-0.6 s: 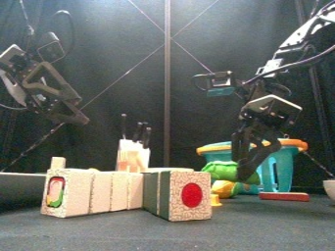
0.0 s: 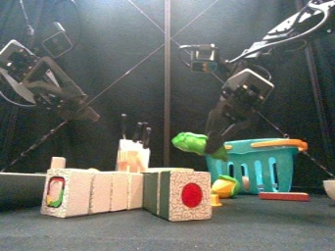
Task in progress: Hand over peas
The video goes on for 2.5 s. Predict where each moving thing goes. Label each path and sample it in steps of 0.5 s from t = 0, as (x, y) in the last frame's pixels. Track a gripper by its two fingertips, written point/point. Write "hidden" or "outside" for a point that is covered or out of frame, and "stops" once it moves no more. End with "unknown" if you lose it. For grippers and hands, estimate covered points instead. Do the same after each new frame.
green toy pea pod: (200, 145) (152, 136) (136, 133) (129, 132) stops
left gripper: (98, 118)/(87, 99) (113, 124)/(105, 109) (118, 127)/(112, 115) (121, 129)/(116, 120) stops
right gripper: (208, 152)/(207, 140) (156, 144)/(160, 133) (138, 141)/(143, 130) (129, 139)/(134, 129) (128, 143)/(134, 130) (128, 146)/(135, 131)

